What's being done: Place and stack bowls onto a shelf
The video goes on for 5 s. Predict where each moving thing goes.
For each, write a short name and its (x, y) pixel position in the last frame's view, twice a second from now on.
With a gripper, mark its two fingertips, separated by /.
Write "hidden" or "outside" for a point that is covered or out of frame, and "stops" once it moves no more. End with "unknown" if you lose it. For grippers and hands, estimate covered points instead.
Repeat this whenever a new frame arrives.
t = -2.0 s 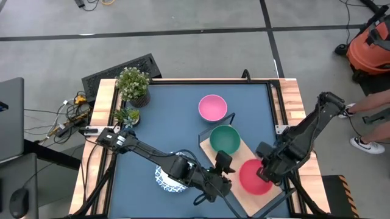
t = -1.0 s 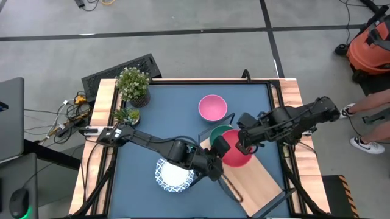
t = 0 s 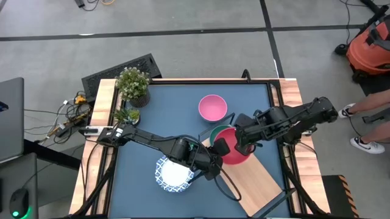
red bowl: (233, 146) (230, 146) (228, 144) (228, 143) (227, 139) (206, 126) (203, 130) (220, 141) (223, 139) stops
robot's left gripper: (219, 154)/(219, 154) (216, 158)/(216, 159) (216, 156)/(216, 156) (218, 158)/(218, 158) (220, 157)/(220, 157) (196, 145)/(196, 145) (197, 147)/(197, 147) (215, 158)/(215, 158) (220, 153)/(220, 153) (220, 153)/(220, 153) (220, 150)/(219, 152)
robot's right gripper: (242, 138)/(246, 131) (255, 135)/(259, 127) (265, 129)/(268, 121) (267, 128)/(270, 121) (266, 128)/(270, 120) (265, 123)/(269, 115) stops

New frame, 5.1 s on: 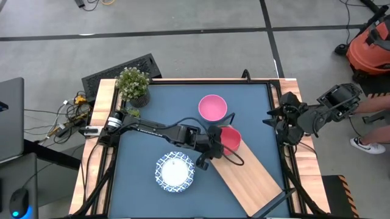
robot's left gripper: (220, 149)/(219, 152) (222, 150)/(220, 156) (205, 140)/(203, 147) (190, 124)/(188, 132) (188, 125)/(187, 133) (187, 125)/(185, 133) (188, 122)/(186, 131) (189, 119)/(188, 128) (191, 116)/(190, 125) (193, 114)/(191, 124) (194, 111)/(192, 121)
robot's right gripper: (263, 121)/(267, 113) (256, 125)/(261, 117) (236, 140)/(243, 133) (228, 148)/(236, 142) (229, 149)/(236, 142) (233, 145)/(239, 138) (233, 145)/(239, 139) (237, 142)/(241, 137) (249, 126)/(250, 125) (259, 123)/(259, 123) (264, 132)/(264, 131)

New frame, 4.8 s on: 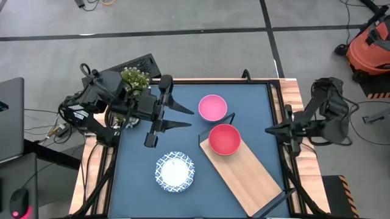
robot's left gripper: (194, 114)/(191, 124) (194, 110)/(192, 120) (195, 108)/(193, 117) (195, 102)/(195, 111) (192, 92)/(193, 100) (196, 101)/(195, 107) (198, 105)/(196, 112) (194, 102)/(192, 110) (185, 82)/(183, 91) (177, 83)/(176, 91) (171, 76)/(171, 87)
robot's right gripper: (265, 130)/(265, 130) (256, 137)/(256, 137) (243, 139)/(243, 139) (238, 137)/(238, 137) (238, 137)/(238, 136) (244, 130)/(243, 128) (243, 130)/(243, 129) (243, 130)/(243, 129) (244, 120)/(244, 119) stops

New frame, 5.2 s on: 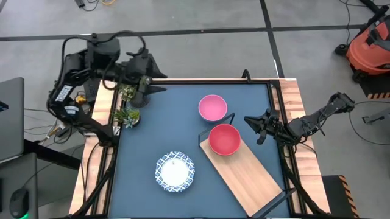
robot's left gripper: (167, 79)/(166, 89) (158, 84)/(159, 94) (184, 102)/(185, 110) (202, 114)/(199, 121) (204, 113)/(201, 120) (205, 113)/(203, 120) (204, 115)/(202, 119) (203, 116)/(203, 118) (202, 118)/(202, 118) (205, 113)/(205, 113) (204, 113)/(204, 113)

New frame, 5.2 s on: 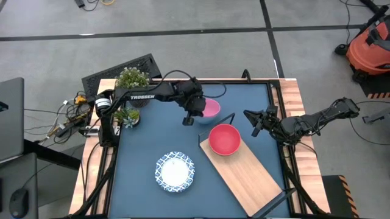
pink bowl: (206, 109) (206, 110) (207, 112) (207, 113) (207, 113) (207, 113) (206, 112) (203, 108) (205, 103) (213, 107) (220, 111)
robot's left gripper: (203, 115)/(203, 115) (202, 114)/(201, 119) (199, 117)/(196, 124) (199, 118)/(195, 124) (200, 118)/(196, 124) (198, 119)/(196, 123) (197, 121)/(197, 122) (196, 119)/(196, 119) (201, 112)/(201, 112) (205, 111)/(205, 111) (214, 128)/(214, 128)
robot's right gripper: (244, 111)/(245, 111) (244, 111)/(245, 111) (244, 111)/(245, 111) (244, 112)/(245, 111) (244, 111)/(245, 111) (244, 111)/(245, 111) (244, 111)/(245, 111) (244, 111)/(245, 111) (244, 111)/(245, 111) (245, 111)/(245, 110) (252, 105)/(252, 104)

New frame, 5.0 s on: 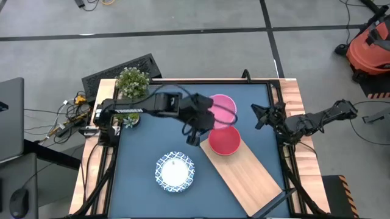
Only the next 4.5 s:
pink bowl: (220, 111) (228, 128) (227, 136) (226, 137) stops
robot's left gripper: (214, 128)/(214, 128) (225, 145)/(225, 145) (224, 156)/(224, 156) (222, 151)/(222, 151) (221, 153)/(221, 153) (220, 151)/(220, 151) (220, 147)/(220, 150) (230, 142)/(229, 147) (208, 113)/(208, 117) (197, 117)/(196, 122)
robot's right gripper: (252, 105)/(252, 104) (252, 108)/(253, 107) (250, 109)/(251, 109) (250, 110)/(251, 110) stops

